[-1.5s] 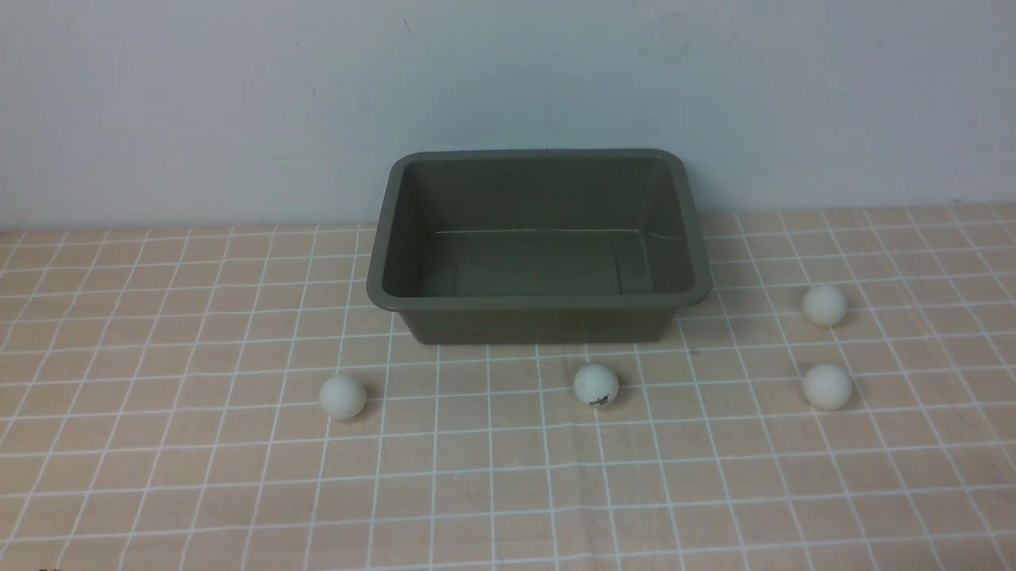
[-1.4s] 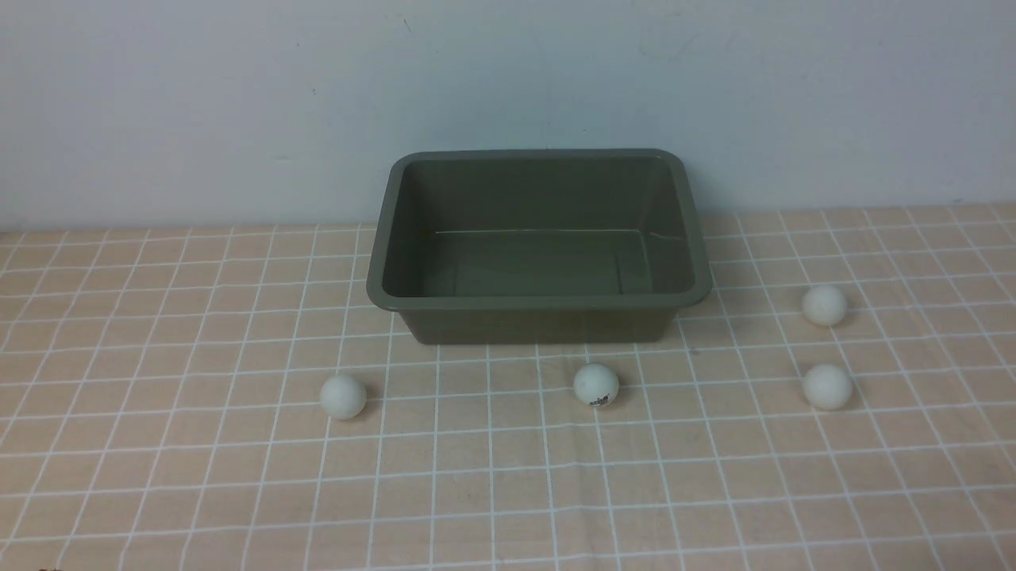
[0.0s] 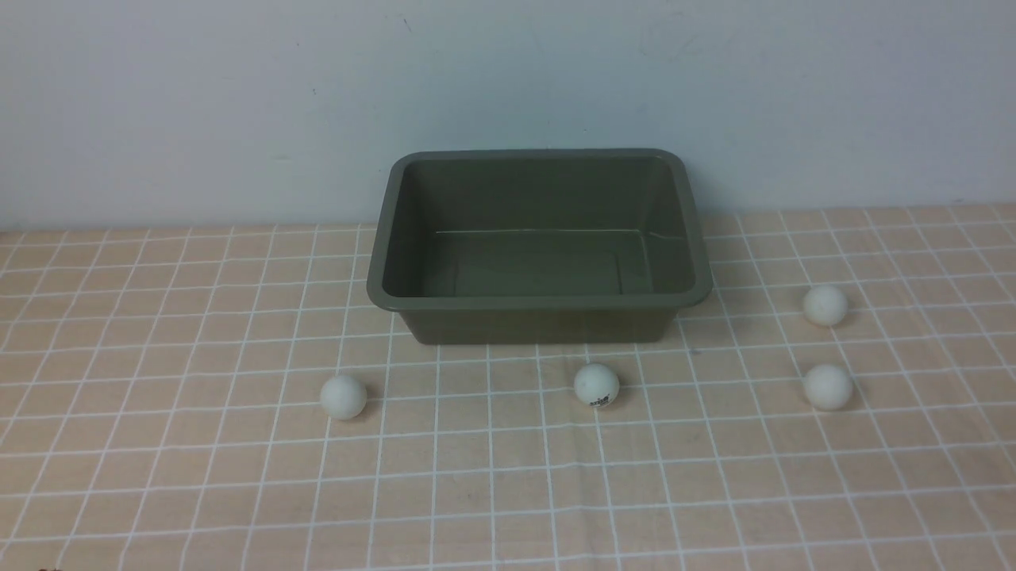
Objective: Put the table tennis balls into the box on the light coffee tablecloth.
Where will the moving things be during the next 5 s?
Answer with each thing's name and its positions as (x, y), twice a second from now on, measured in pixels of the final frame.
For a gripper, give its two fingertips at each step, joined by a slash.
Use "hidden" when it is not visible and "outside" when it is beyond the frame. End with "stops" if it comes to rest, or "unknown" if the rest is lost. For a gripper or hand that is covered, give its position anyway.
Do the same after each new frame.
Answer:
robot's right gripper: outside outside outside (886, 328)/(886, 328) (890, 276)/(892, 276) (877, 276)/(902, 271) (819, 280)/(904, 262) (811, 266)/(888, 262) (789, 287)/(857, 283) (793, 317)/(846, 314) (802, 304)/(842, 302)

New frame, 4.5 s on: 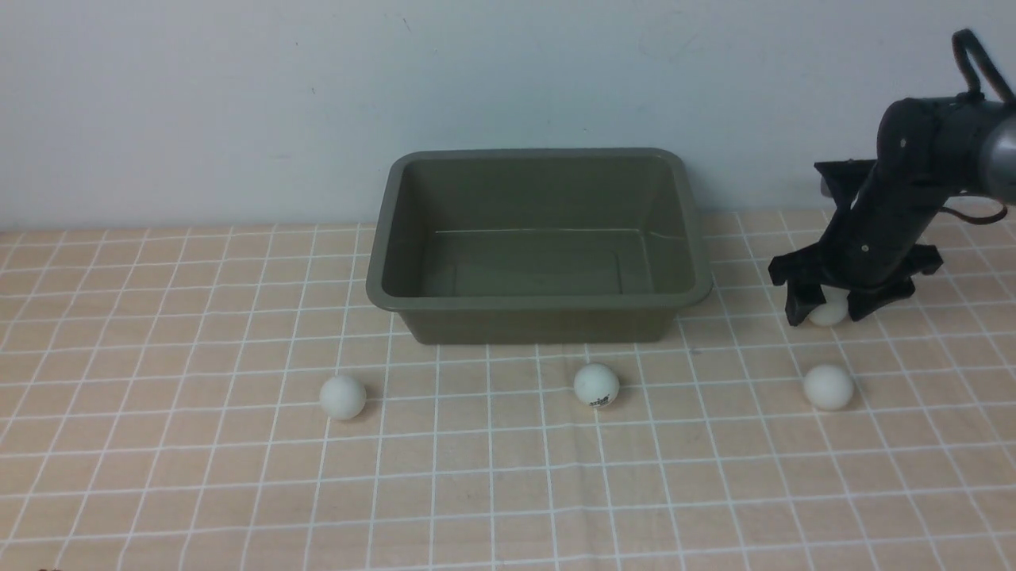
white table tennis ball: (825, 305) (829, 293) (727, 127) (605, 233) (565, 292) (509, 287) (463, 278) (444, 276) stops
white table tennis ball: (827, 387) (827, 387) (827, 387) (827, 387) (827, 387) (827, 387) (827, 387) (827, 387) (831, 386) (838, 385) (807, 270)
robot's right gripper: (793, 317)/(846, 314) (802, 304)/(842, 302) (692, 133)/(726, 141) (581, 229)/(615, 225) (576, 239)/(619, 234) (700, 107)/(755, 102) (804, 291)/(862, 282) (802, 365)/(857, 354) (809, 383)/(863, 372) (812, 394)/(854, 385) (775, 246)/(818, 242)

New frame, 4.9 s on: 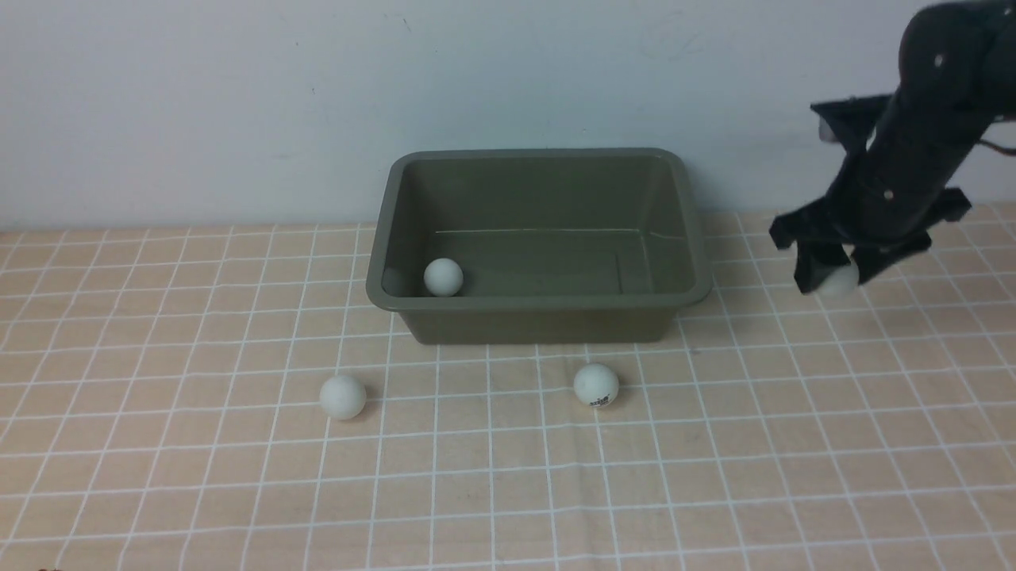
white table tennis ball: (835, 274) (696, 253) hidden hidden hidden (562, 308) (553, 308) stops
robot's right gripper: (804, 289)/(848, 282) (626, 219)/(663, 210) (608, 258)/(652, 246) (604, 212)/(655, 200) (603, 221)/(659, 216) (585, 423)/(644, 403) (580, 371)/(644, 357) (567, 388)/(627, 377) (566, 374)/(624, 361) (573, 389)/(628, 374) (583, 405)/(625, 394)

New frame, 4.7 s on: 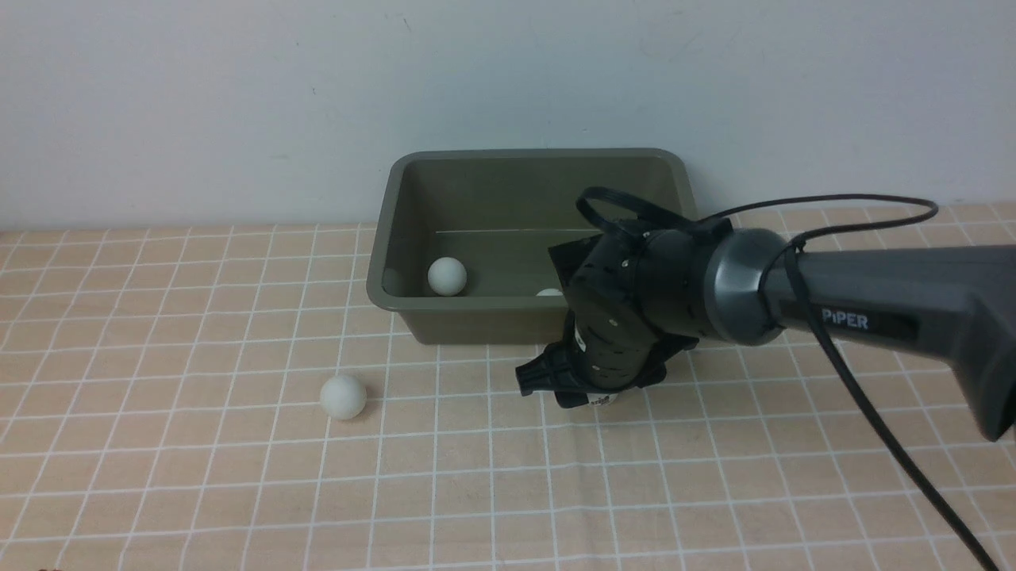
white table tennis ball: (549, 308) (549, 308) (549, 308) (549, 308) (549, 308) (539, 308) (526, 308) (513, 308) (495, 308) (478, 309) (494, 309)
white table tennis ball: (595, 385) (591, 408) hidden hidden (608, 308) (601, 308) (592, 309) (583, 309) stops
robot's left gripper: outside outside outside outside outside outside outside outside (130, 559)/(130, 559) (109, 534)/(109, 534) (94, 488)/(94, 488)
robot's right gripper: (579, 388)/(621, 377) (576, 424)/(619, 413) (554, 274)/(598, 256) (609, 226)/(649, 214) (602, 249)/(646, 235) (629, 213)/(661, 202) outside outside outside outside outside

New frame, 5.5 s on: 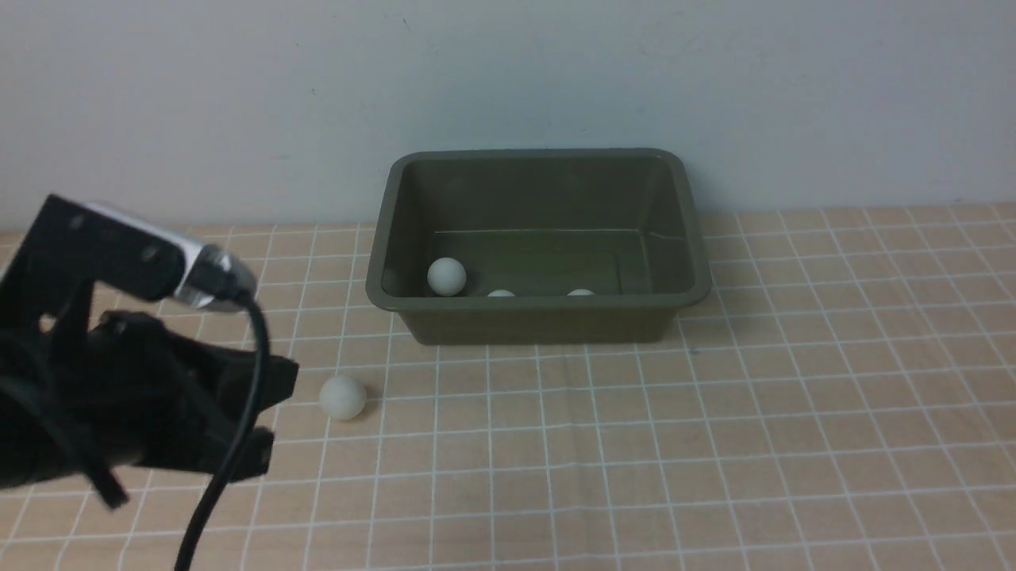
white table tennis ball: (343, 397) (343, 397) (343, 397) (343, 397) (343, 397) (343, 397) (348, 400) (351, 392) (437, 170) (500, 227) (542, 234)
robot's left gripper: (289, 385)/(289, 385) (303, 356)/(303, 356) (290, 360)/(303, 368) (300, 359)/(357, 384) (309, 374)/(365, 397) (328, 376)/(382, 396) (339, 391)/(374, 403) (343, 391)/(377, 403) (429, 161)/(465, 165) (490, 218)/(523, 224) (494, 217)/(537, 223)

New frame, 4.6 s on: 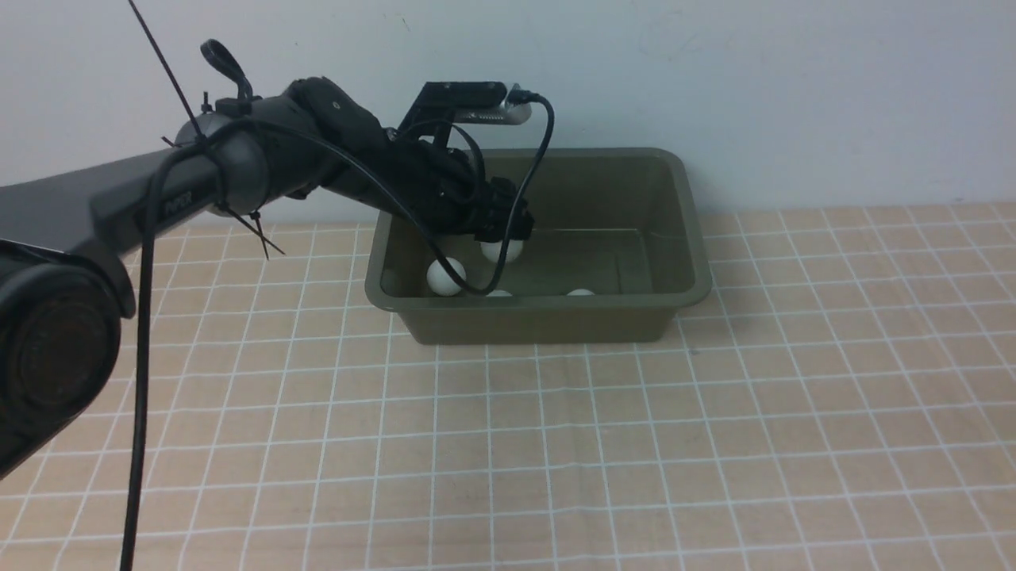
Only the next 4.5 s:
white table tennis ball: (498, 309) (492, 295) (508, 278) (515, 283) (522, 288) (529, 293) (524, 287) stops
white table tennis ball: (502, 244) (552, 232) (606, 227) (614, 227) (622, 227) stops
robot's left gripper: (491, 222)/(529, 228) (497, 198)/(537, 204) (441, 136)/(441, 136) (355, 233)/(355, 233) (318, 422)/(318, 422) (334, 439)/(334, 439) (160, 405)/(160, 405) (67, 501)/(67, 501) outside (27, 522)/(27, 522)

